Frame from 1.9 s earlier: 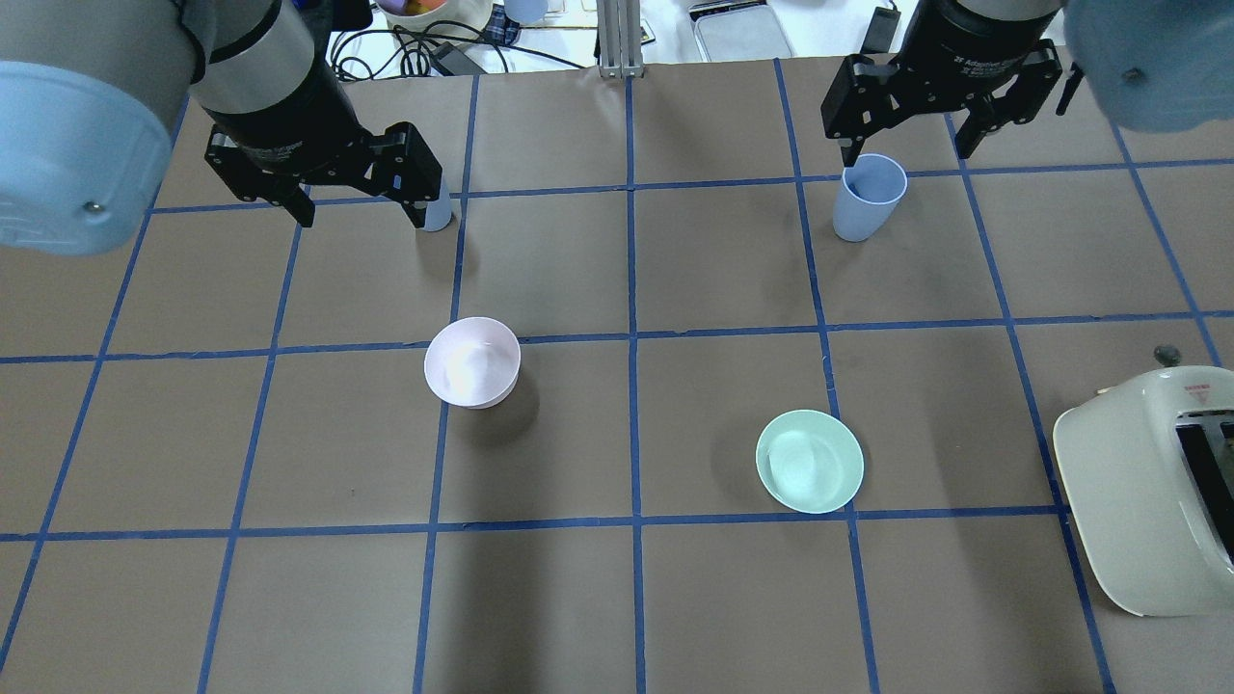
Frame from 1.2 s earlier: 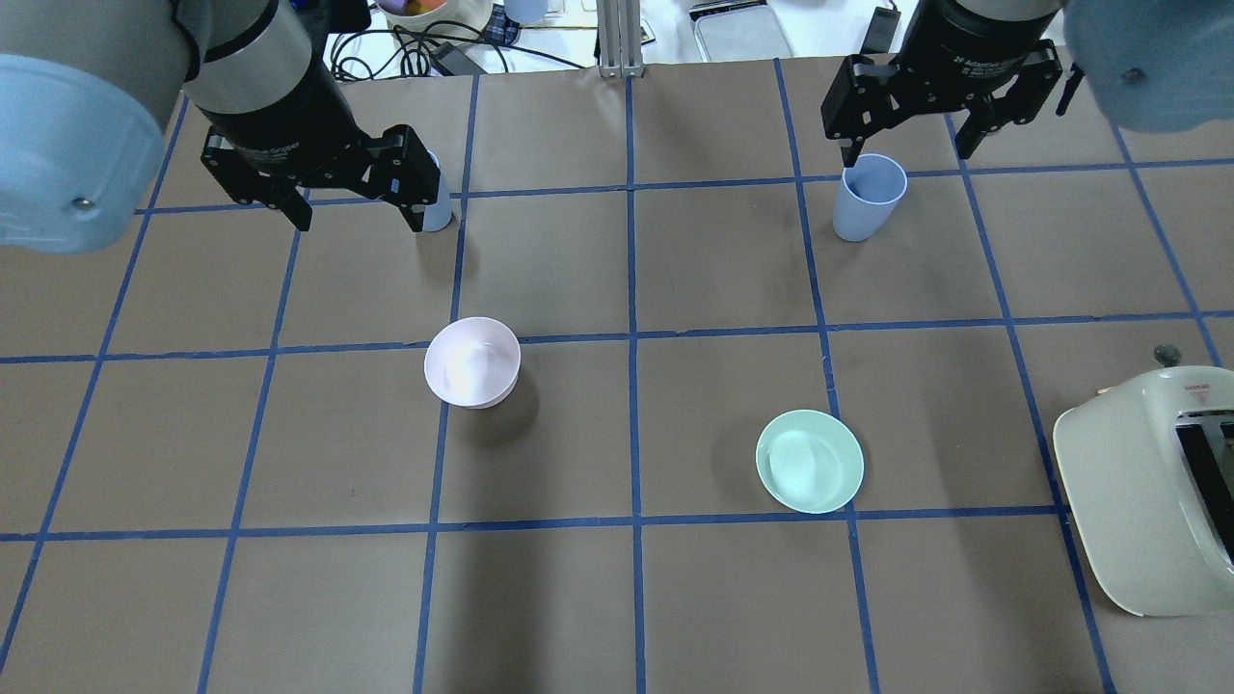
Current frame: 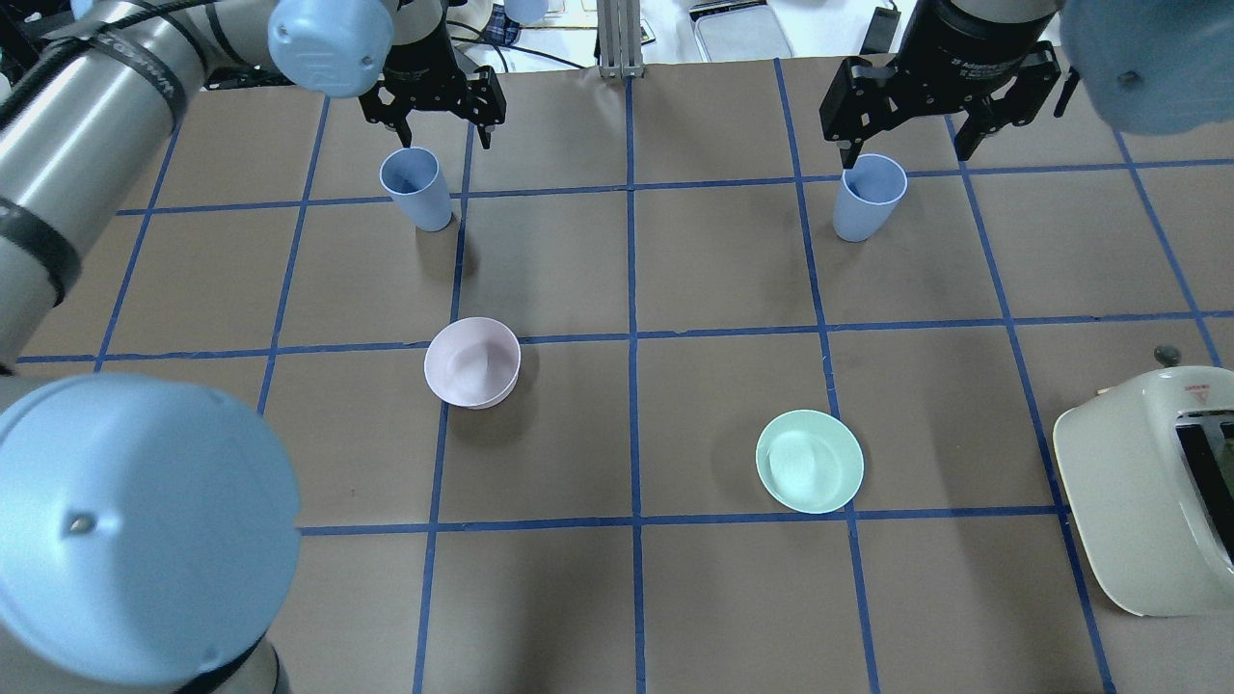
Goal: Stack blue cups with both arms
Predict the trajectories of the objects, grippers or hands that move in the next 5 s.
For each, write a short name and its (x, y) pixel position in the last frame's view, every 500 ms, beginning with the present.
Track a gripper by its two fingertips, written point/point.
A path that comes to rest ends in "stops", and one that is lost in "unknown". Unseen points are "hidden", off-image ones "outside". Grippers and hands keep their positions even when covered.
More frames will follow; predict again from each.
blue cup: (418, 191) (418, 191) (418, 191) (467, 181) (579, 239) (623, 287) (626, 301) stops
robot's left gripper: (410, 142)/(482, 142) (409, 162)/(467, 161) (428, 177)/(452, 177) (474, 167)/(477, 167) (621, 213)/(624, 212) (650, 286)/(654, 286) (625, 279)/(673, 279) (540, 227)/(630, 232) (420, 223)/(517, 227) (386, 216)/(479, 217) (375, 217)/(469, 218)
robot's right gripper: (849, 159)/(954, 151) (849, 159)/(954, 151) (848, 161)/(953, 154) (847, 164)/(952, 157) (847, 164)/(951, 157) (847, 164)/(952, 157) (847, 168)/(951, 161) (847, 170)/(951, 162) (854, 152)/(950, 146) (908, 127)/(990, 121) (892, 163)/(959, 159)

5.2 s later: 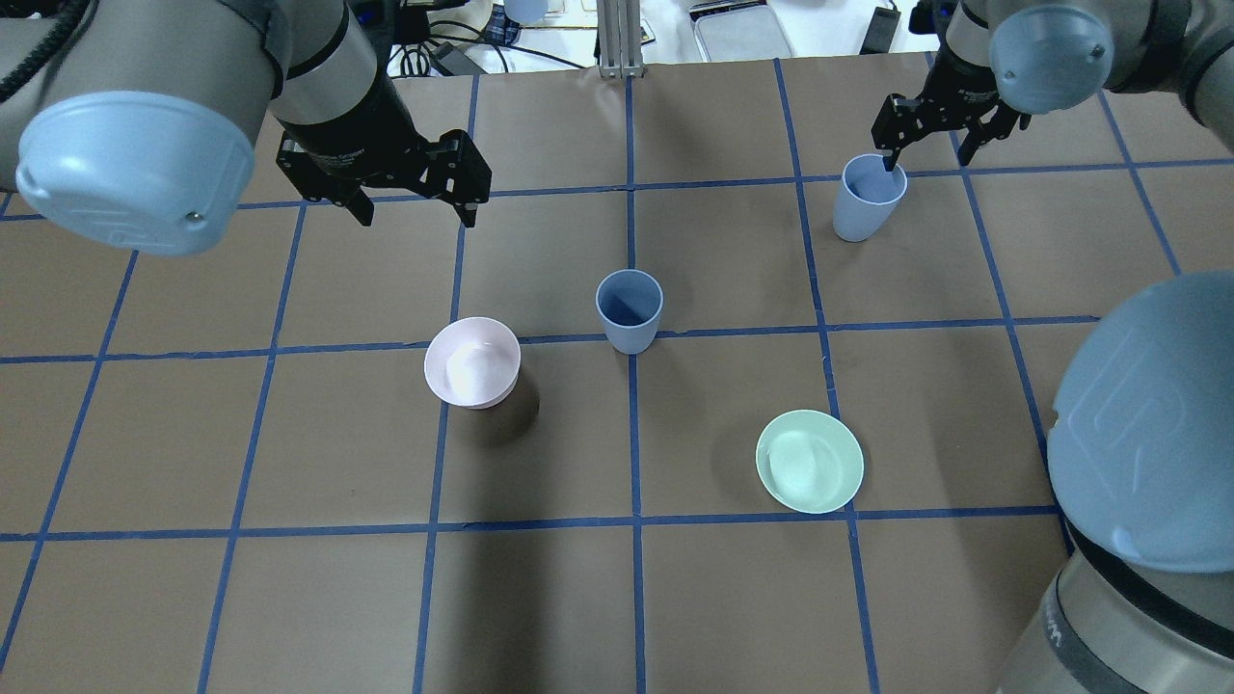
blue cup: (868, 197) (863, 196) (829, 188) (761, 203) (667, 252) (634, 267) (629, 276) (627, 287) stops
robot's right gripper: (888, 173)/(952, 169) (890, 180)/(908, 179) (887, 165)/(891, 165) (795, 192)/(799, 192) (699, 248)/(702, 248) (669, 258)/(673, 259) (666, 265)/(670, 265) (654, 262)/(687, 267) (724, 198)/(792, 202) (854, 170)/(951, 160) (859, 181)/(964, 165)

